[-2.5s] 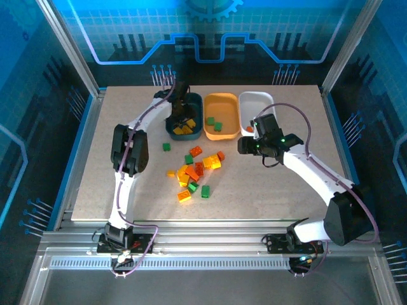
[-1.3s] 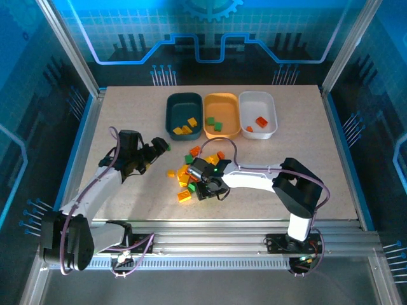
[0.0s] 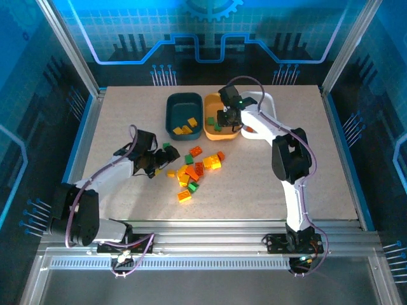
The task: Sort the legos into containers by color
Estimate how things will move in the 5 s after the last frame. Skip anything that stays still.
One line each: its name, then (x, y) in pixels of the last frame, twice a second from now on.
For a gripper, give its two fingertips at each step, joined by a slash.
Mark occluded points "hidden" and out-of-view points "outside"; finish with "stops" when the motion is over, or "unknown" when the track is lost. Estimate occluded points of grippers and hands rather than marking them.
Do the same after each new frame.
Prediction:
small green lego brick: (167, 147) (167, 147) (167, 147) hidden hidden (212, 131) stops
robot's left gripper: (161, 169)/(177, 158) (160, 154)/(175, 147) (161, 148)/(172, 145) (164, 151)/(170, 150) (199, 115)/(206, 113) (215, 121)/(225, 119) (193, 115)/(212, 109) (149, 172)/(166, 162) (148, 177)/(163, 168) (147, 179)/(162, 169) (148, 172)/(164, 161)
robot's right gripper: (222, 122)/(229, 121) (222, 127)/(235, 126) (231, 139)/(244, 139) (233, 136)/(246, 136) (240, 149)/(253, 150) (248, 150)/(261, 153) (225, 163)/(238, 162) (214, 166)/(224, 163) (213, 164)/(223, 161) (213, 163)/(221, 160) (223, 157)/(230, 155)

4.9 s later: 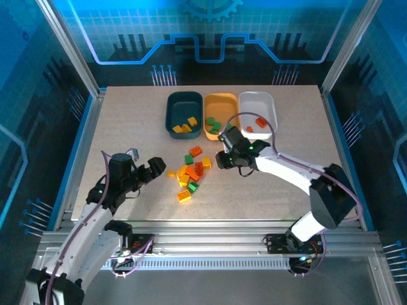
robot's left gripper: (147, 175)/(163, 164) (156, 157)/(171, 145) (160, 158)/(173, 145) (161, 155)/(174, 142) (177, 163)/(190, 151) (181, 159)/(193, 146) (185, 155)/(197, 142) (212, 167)/(224, 157) (192, 152)/(203, 140) (183, 158)/(195, 146) (182, 159)/(194, 146)
robot's right gripper: (221, 161)/(228, 159) (211, 125)/(219, 124) (187, 118)/(194, 117) (199, 130)/(209, 128) (222, 156)/(235, 152) (219, 160)/(228, 157) (224, 151)/(229, 149) (255, 123)/(260, 124) (224, 146)/(237, 144) (219, 155)/(225, 153) (226, 143)/(230, 142)

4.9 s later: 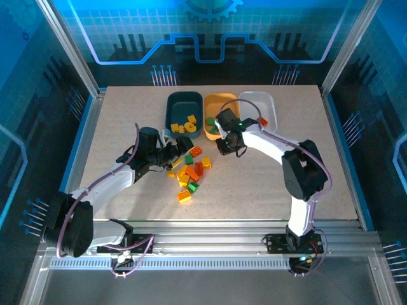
yellow square lego brick: (207, 163) (207, 163) (207, 163) (207, 163) (207, 163) (203, 151) (199, 139) (195, 126) (195, 120) stops
robot's left gripper: (182, 158)/(194, 146) (202, 167)/(216, 158) (201, 161)/(215, 152) (161, 166)/(173, 151) (159, 168)/(171, 153) (160, 170)/(171, 155) (162, 172)/(173, 156) (159, 172)/(170, 156) (160, 173)/(171, 157) (167, 178)/(178, 163) (167, 177)/(178, 162)
robot's right gripper: (223, 150)/(227, 148) (263, 114)/(267, 114) (259, 115)/(269, 117) (205, 161)/(218, 158) (201, 160)/(211, 158) (210, 160)/(216, 159) (204, 130)/(211, 129) (191, 121)/(198, 120) (196, 128)/(208, 127) (195, 161)/(208, 159) (196, 165)/(208, 164)

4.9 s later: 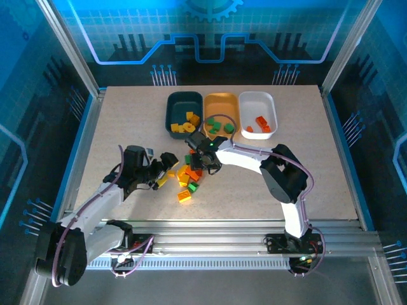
dark orange lego brick: (199, 169) (203, 171) (208, 173) (210, 173) (219, 166) (250, 131) (256, 125) hidden (254, 124) stops
long orange lego brick: (192, 173) (192, 173) (192, 173) (192, 173) (192, 173) (192, 173) (192, 173) (192, 173) hidden (195, 172) (204, 170)
robot's left gripper: (167, 177)/(178, 162) (167, 177)/(178, 162) (167, 178)/(178, 162) (167, 178)/(178, 162) (167, 178)/(178, 163) (197, 178)/(210, 166) (205, 164)/(217, 153) (160, 168)/(170, 151) (155, 180)/(164, 163) stops
robot's right gripper: (196, 165)/(208, 164) (197, 166)/(208, 165) (211, 163)/(222, 161) (205, 171)/(219, 171) (208, 168)/(214, 168) (256, 123)/(262, 124) (257, 114)/(268, 117) (205, 152)/(217, 148) (189, 180)/(197, 175) (196, 178)/(201, 175) (208, 174)/(212, 172)

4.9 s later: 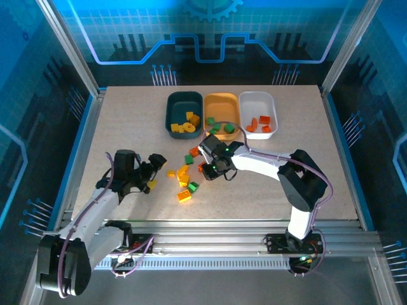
long orange lego brick: (204, 170) (205, 170) (205, 171) (238, 140) (252, 124) stops
orange studded lego brick: (196, 151) (196, 151) (196, 151) (196, 151) (196, 151) (196, 151) (196, 151) (196, 152) (221, 140) (251, 125) (258, 122)
robot's left gripper: (156, 180)/(165, 163) (157, 179)/(166, 161) (158, 180)/(168, 162) (171, 177)/(184, 163) (188, 170)/(203, 158) (171, 168)/(184, 154) (154, 175)/(165, 159) (152, 176)/(164, 160) (154, 177)/(165, 160) (173, 178)/(185, 165) (187, 164)/(200, 153)
robot's right gripper: (207, 175)/(211, 172) (205, 175)/(212, 172) (200, 170)/(205, 167) (225, 140)/(230, 139) (256, 115)/(266, 118) (220, 130)/(234, 129) (188, 151)/(205, 149) (190, 151)/(203, 149) (197, 150)/(207, 148) (243, 116)/(253, 117) (252, 115)/(267, 119)

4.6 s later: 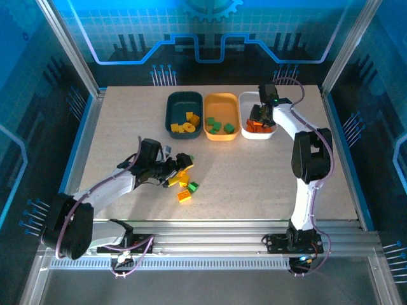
yellow lego brick: (184, 180) (184, 180) (184, 180) (184, 180) (184, 180) (185, 180) (186, 180) (188, 152) (187, 123) (183, 116) (179, 117)
robot's left gripper: (179, 178)/(192, 165) (185, 164)/(199, 153) (158, 182)/(169, 165) (156, 189)/(166, 176) (173, 180)/(190, 177) (181, 178)/(192, 178) (184, 176)/(190, 177) (194, 147)/(200, 147) (179, 116)/(185, 115) (177, 118)/(190, 115) (178, 158)/(193, 159)
robot's right gripper: (254, 117)/(263, 120) (253, 114)/(269, 118) (191, 175)/(205, 168) (191, 188)/(203, 181) (232, 171)/(245, 170) (236, 177)/(249, 177) (237, 176)/(249, 175) (237, 174)/(250, 174) (235, 175)/(248, 175) (236, 169)/(249, 168) (237, 169)/(251, 169)

